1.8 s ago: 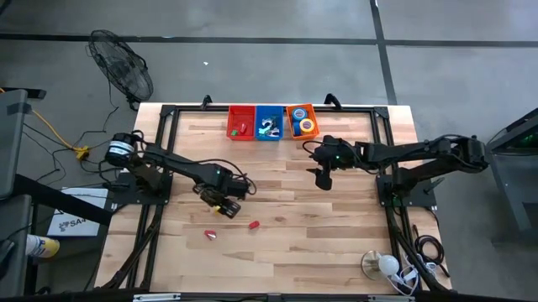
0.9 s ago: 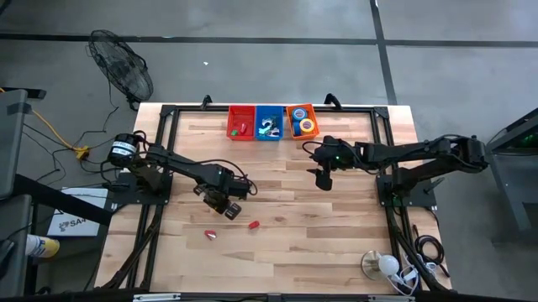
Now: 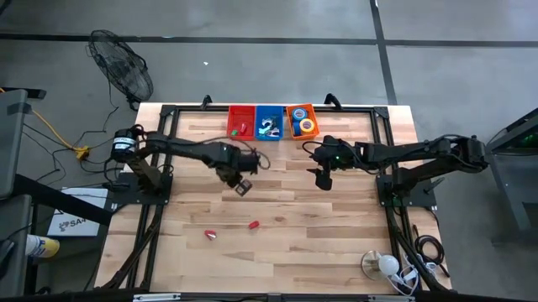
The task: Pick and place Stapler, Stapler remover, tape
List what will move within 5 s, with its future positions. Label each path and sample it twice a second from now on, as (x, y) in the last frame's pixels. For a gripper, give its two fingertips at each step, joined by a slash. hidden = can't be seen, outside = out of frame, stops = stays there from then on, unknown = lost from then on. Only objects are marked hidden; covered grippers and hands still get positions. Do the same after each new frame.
robot's left gripper: (230, 179)/(233, 181) (237, 142)/(240, 144) (238, 127)/(241, 128) (237, 125)/(243, 128) (232, 128)/(239, 134) (234, 157)/(241, 165) (239, 186)/(246, 194) (248, 209)/(253, 219) (252, 220)/(256, 230) (248, 217)/(255, 230) (251, 213)/(258, 227)

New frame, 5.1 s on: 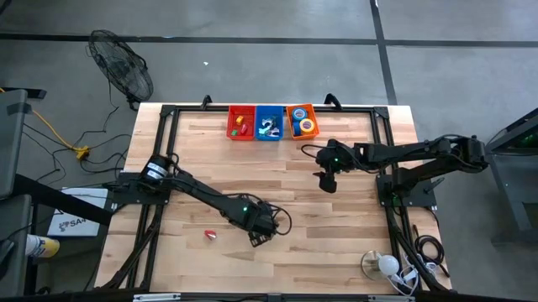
robot's left gripper: (252, 213)/(258, 228) (252, 221)/(255, 228) (250, 217)/(251, 220) (246, 164)/(248, 167) (239, 124)/(241, 127) (237, 122)/(240, 124) (238, 125)/(241, 127) (236, 124)/(243, 129) (233, 130)/(239, 137) (222, 168)/(225, 178) (216, 201)/(216, 212)

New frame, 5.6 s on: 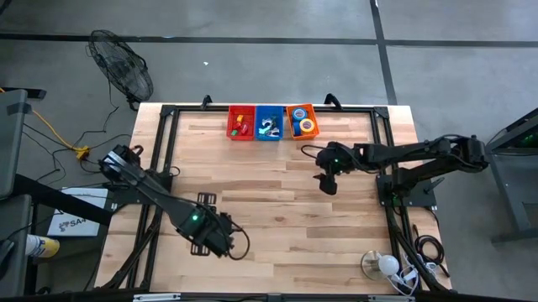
robot's left gripper: (210, 216)/(208, 227) (204, 227)/(202, 238) (207, 229)/(205, 239) (210, 225)/(206, 235) (209, 226)/(205, 236) (209, 226)/(206, 236) (210, 227)/(207, 237) (211, 231)/(209, 237) (225, 215)/(225, 219) (229, 148)/(230, 152) (236, 107)/(239, 109)
robot's right gripper: (313, 177)/(316, 166) (316, 197)/(317, 184) (326, 205)/(325, 192) (333, 205)/(330, 191) (334, 199)/(332, 186) (338, 197)/(334, 184) (337, 197)/(334, 184) (339, 202)/(335, 189) stops

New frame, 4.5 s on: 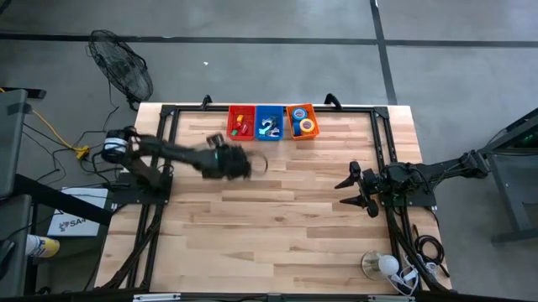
robot's left gripper: (229, 148)/(230, 152) (236, 107)/(239, 109) (242, 110)/(245, 111) (241, 116)/(244, 117) (246, 117)/(251, 117) (253, 112)/(263, 115) (247, 109)/(255, 117) (216, 134)/(220, 145) (207, 149)/(208, 160) (213, 165)/(212, 178) (214, 163)/(214, 176)

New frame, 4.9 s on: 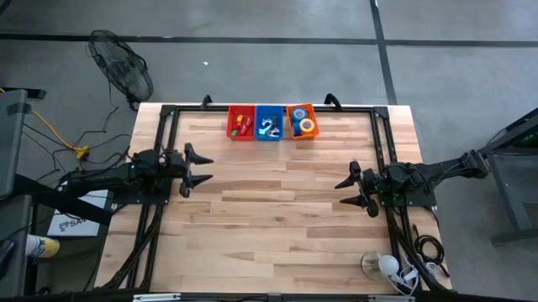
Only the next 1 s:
robot's left gripper: (214, 164)/(214, 178) (214, 162)/(214, 175) (213, 176)/(209, 190)

